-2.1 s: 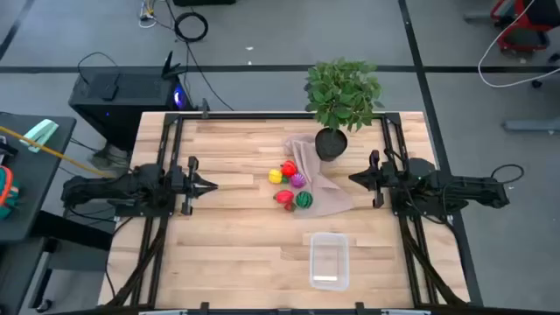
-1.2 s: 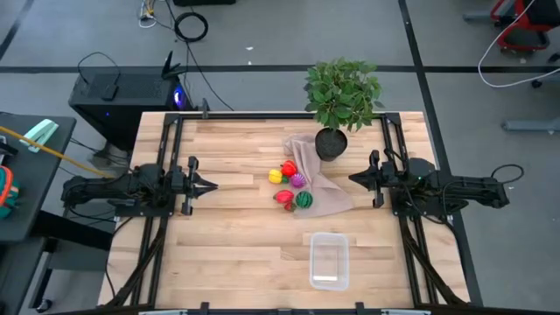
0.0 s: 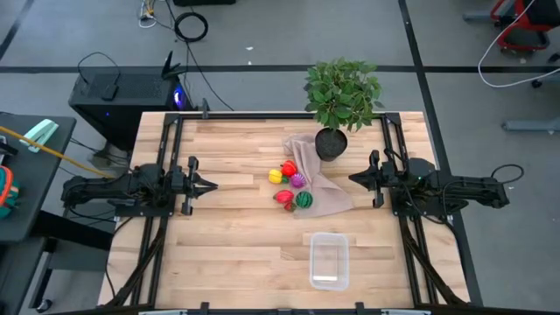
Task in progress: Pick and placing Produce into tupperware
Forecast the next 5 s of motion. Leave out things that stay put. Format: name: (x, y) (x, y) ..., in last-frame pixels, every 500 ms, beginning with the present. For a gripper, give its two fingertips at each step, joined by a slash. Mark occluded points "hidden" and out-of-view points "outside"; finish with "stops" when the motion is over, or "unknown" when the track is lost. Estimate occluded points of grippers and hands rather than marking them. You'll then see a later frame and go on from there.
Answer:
robot's left gripper: (218, 186)/(218, 188) (218, 186)/(218, 187) (218, 186)/(218, 188) (218, 186)/(218, 188) (218, 186)/(218, 188) (218, 185)/(218, 186) (218, 184)/(217, 186) (216, 183)/(216, 184) (206, 168)/(206, 168) (215, 165)/(215, 166) (264, 204)/(265, 205)
robot's right gripper: (348, 177)/(348, 176) (348, 177)/(348, 176) (348, 177)/(348, 176) (348, 177)/(348, 176) (348, 177)/(348, 176) (348, 177)/(348, 176) (349, 176)/(349, 176) (349, 172)/(349, 172) (355, 171)/(355, 171) (381, 174)/(380, 174) (373, 207)/(372, 206)

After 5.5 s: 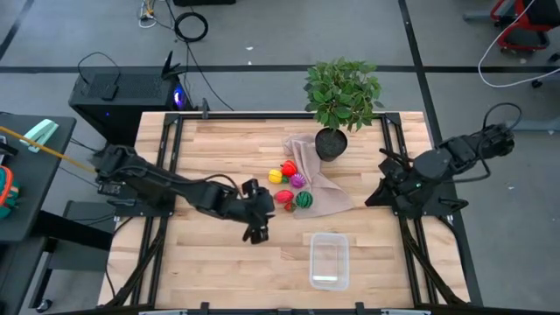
pinkish-red toy fruit: (283, 197) (283, 197) (283, 197) (283, 197) (283, 197) (283, 197) (283, 197) (284, 197) (285, 197) (288, 198) (299, 208)
robot's left gripper: (274, 208)/(275, 215) (275, 197)/(277, 211) (275, 189)/(276, 202) (279, 192)/(278, 207) (282, 185)/(280, 204) (285, 186)/(285, 204) (285, 190)/(284, 208) (285, 192)/(284, 208) (284, 194)/(284, 206) (285, 192)/(285, 204) (291, 206)/(292, 220)
robot's right gripper: (365, 205)/(365, 205) (363, 207)/(362, 206) (361, 213)/(360, 209) (354, 219)/(353, 209) (353, 220)/(352, 210) (352, 219)/(351, 208) (352, 219)/(351, 208) (352, 219)/(351, 208) (352, 218)/(351, 208) (352, 218)/(351, 208) (361, 214)/(361, 205)

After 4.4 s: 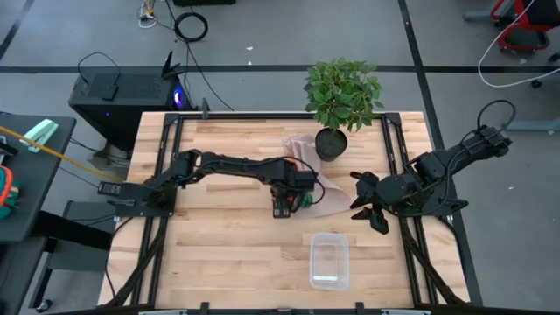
pinkish-red toy fruit: (286, 196) (296, 205) (311, 223) (329, 249) (339, 254) (345, 242) (345, 247) (325, 235) (323, 239) (326, 242) (329, 249)
robot's left gripper: (283, 192)/(283, 203) (292, 201)/(293, 215) (308, 217)/(308, 232) (327, 252)/(328, 267) (346, 242)/(351, 259) (344, 235)/(350, 249) (341, 241)/(347, 255) (320, 231)/(330, 242) (318, 235)/(328, 245) (322, 236)/(332, 247) (324, 236)/(337, 251)
robot's right gripper: (352, 218)/(351, 208) (359, 215)/(360, 206) (361, 209)/(363, 200) (368, 201)/(372, 193) (368, 199)/(372, 192) (369, 198)/(372, 189) stops

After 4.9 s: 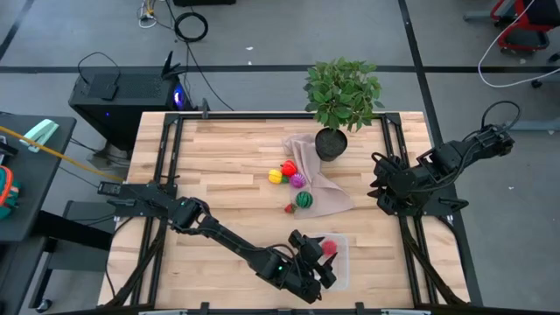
robot's left gripper: (325, 237)/(337, 251) (317, 225)/(330, 239) (359, 278)/(354, 298) (249, 217)/(244, 229) (301, 200)/(300, 205) (264, 175)/(265, 177) (267, 163)/(270, 167) (267, 142)/(268, 150) (275, 157)/(275, 167) (275, 161)/(274, 178) (275, 168)/(272, 188)
robot's right gripper: (368, 195)/(371, 186) (368, 195)/(371, 186) (367, 192)/(370, 183) (367, 192)/(370, 183) (367, 192)/(370, 183) (363, 192)/(365, 183) (353, 189)/(358, 182) (350, 182)/(355, 176) stops

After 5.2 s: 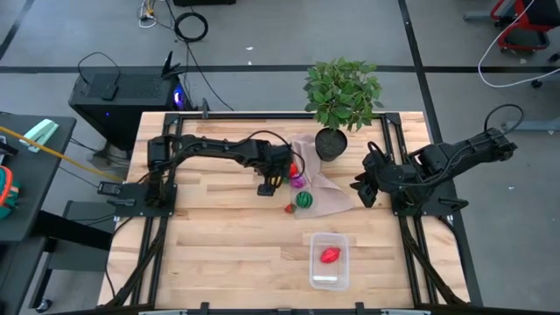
yellow toy pineapple: (277, 177) (277, 177) (277, 177) hidden hidden (287, 195) (303, 220) (318, 240) (325, 244) stops
robot's left gripper: (276, 167)/(274, 187) (277, 170)/(275, 189) (278, 171)/(276, 188) (278, 172)/(277, 185) (276, 173)/(276, 184) (284, 184)/(285, 196) (306, 212)/(310, 226) (321, 241)/(324, 256) (328, 233)/(333, 246) (325, 236)/(331, 249) (327, 237)/(332, 251)
robot's right gripper: (350, 186)/(355, 179) (350, 186)/(355, 179) (350, 186)/(355, 179) (350, 186)/(355, 179) (350, 186)/(355, 179) (352, 186)/(356, 179) (357, 193)/(361, 185) (364, 204)/(368, 197) (366, 212)/(370, 206) stops

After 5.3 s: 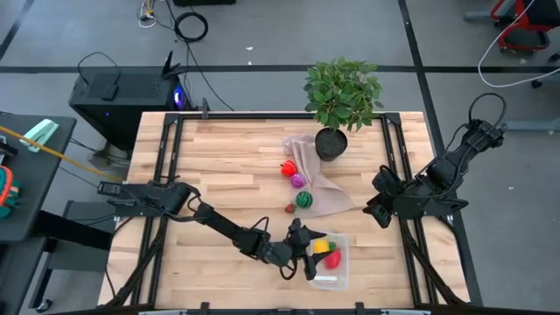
robot's left gripper: (327, 235)/(333, 251) (331, 233)/(336, 247) (298, 193)/(307, 203) (295, 185)/(305, 191) (302, 180)/(312, 183) (300, 185)/(311, 192) (308, 190)/(318, 198) (305, 190)/(318, 198) (295, 193)/(310, 203) (297, 196)/(312, 206) (298, 198)/(313, 208)

